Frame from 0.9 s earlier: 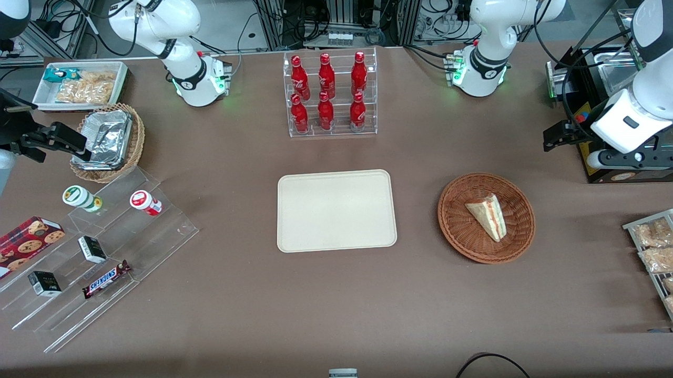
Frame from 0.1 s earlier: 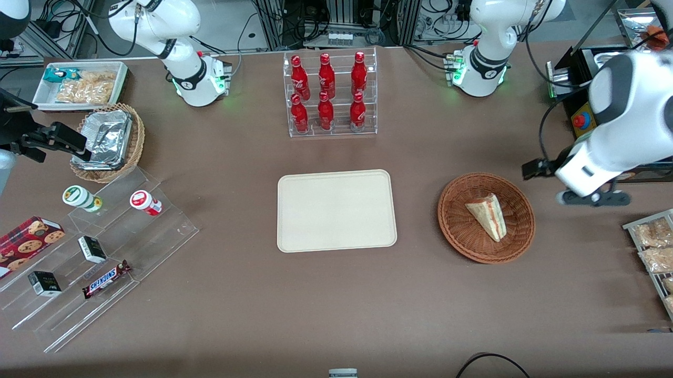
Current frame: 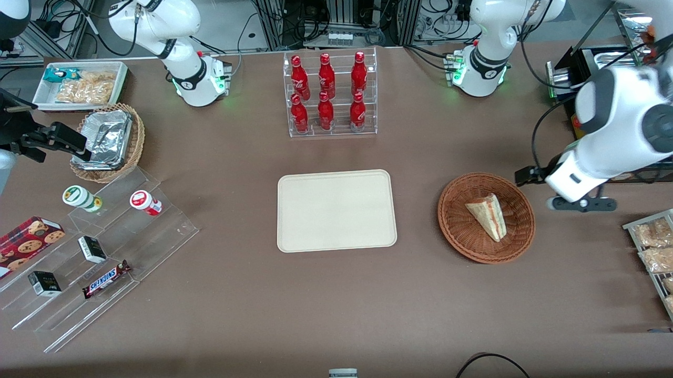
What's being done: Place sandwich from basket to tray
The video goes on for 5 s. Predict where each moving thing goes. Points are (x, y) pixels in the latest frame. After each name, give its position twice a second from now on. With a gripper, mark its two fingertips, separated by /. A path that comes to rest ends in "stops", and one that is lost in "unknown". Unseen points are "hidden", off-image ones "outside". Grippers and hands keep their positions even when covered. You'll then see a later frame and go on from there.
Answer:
triangular sandwich: (488, 216) (488, 216) (488, 216) (488, 216) (488, 218) (483, 219) (455, 220) (411, 218) (371, 218) (343, 214) (335, 211)
gripper: (520, 182)/(556, 182) (498, 195)/(527, 188) (488, 205)/(510, 189) (480, 212)/(501, 195) (478, 212)/(492, 201) (482, 208)/(486, 206) (458, 202)/(463, 202) (411, 200)/(416, 200) (368, 203)/(373, 203) (340, 201)/(345, 200) (332, 198)/(337, 198)

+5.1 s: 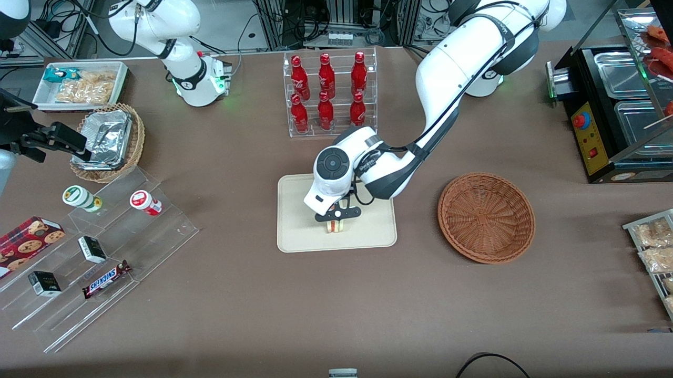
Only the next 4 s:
gripper: (332, 199)/(337, 198) (325, 201)/(343, 198) (327, 202)/(357, 196) (370, 206)/(402, 198) (424, 198)/(457, 189) (455, 194)/(490, 188) (487, 178)/(525, 174) (513, 159)/(553, 159) (544, 147)/(586, 150)

